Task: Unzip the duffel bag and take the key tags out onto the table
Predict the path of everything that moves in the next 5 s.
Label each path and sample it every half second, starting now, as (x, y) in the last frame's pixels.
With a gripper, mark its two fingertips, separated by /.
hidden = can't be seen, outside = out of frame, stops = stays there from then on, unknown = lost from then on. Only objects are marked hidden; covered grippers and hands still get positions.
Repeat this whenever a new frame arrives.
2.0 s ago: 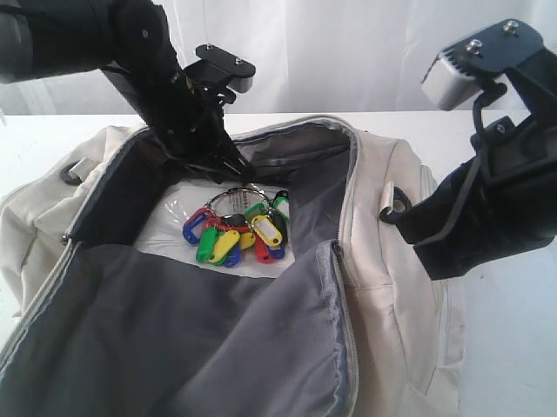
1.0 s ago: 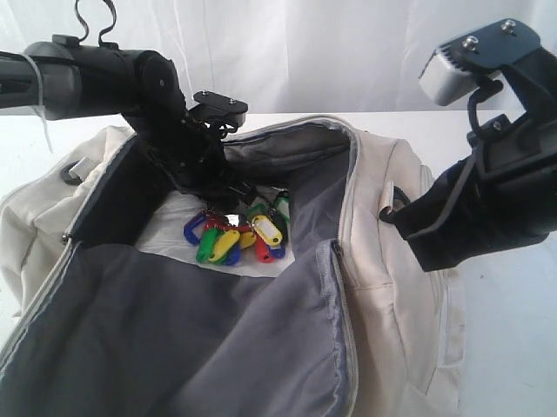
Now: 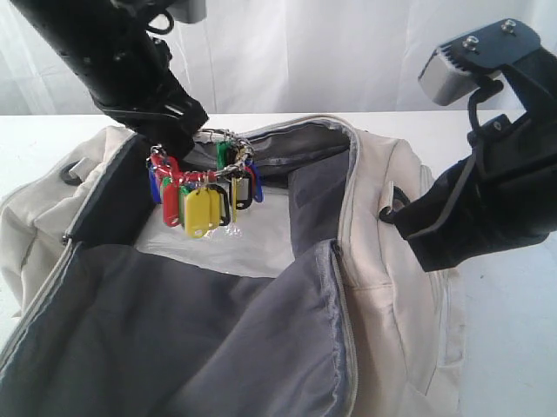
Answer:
ring of colorful key tags: (205, 182) (170, 159) (289, 210) (421, 276) (489, 317) (464, 321) (479, 281) (527, 319) (503, 332) (507, 353) (509, 357)
robot's left gripper: (182, 148)/(192, 151) (118, 108)/(129, 113) (248, 164)/(259, 169) (431, 226)/(444, 234) (499, 279)/(512, 287) (440, 278)/(451, 284) (470, 254)/(482, 259) (534, 272)/(546, 279) (506, 291)/(517, 300) (473, 297)/(504, 325) (455, 234)/(489, 266)
robot's right gripper: (398, 227)/(398, 227) (414, 227)/(414, 227) outside outside outside outside outside outside stops

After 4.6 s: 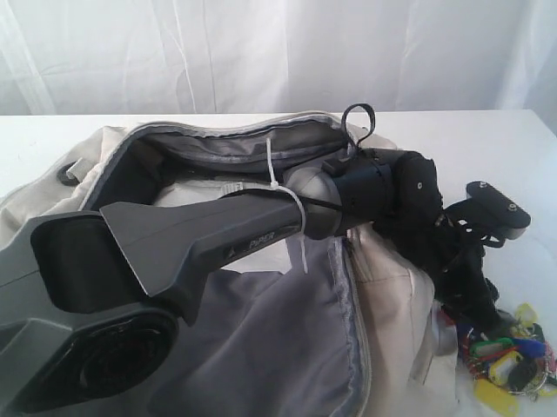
robot's left gripper: (469, 296)/(503, 327) (436, 212)/(462, 237) (361, 75)/(364, 78) (49, 133)/(54, 136) outside outside outside stops

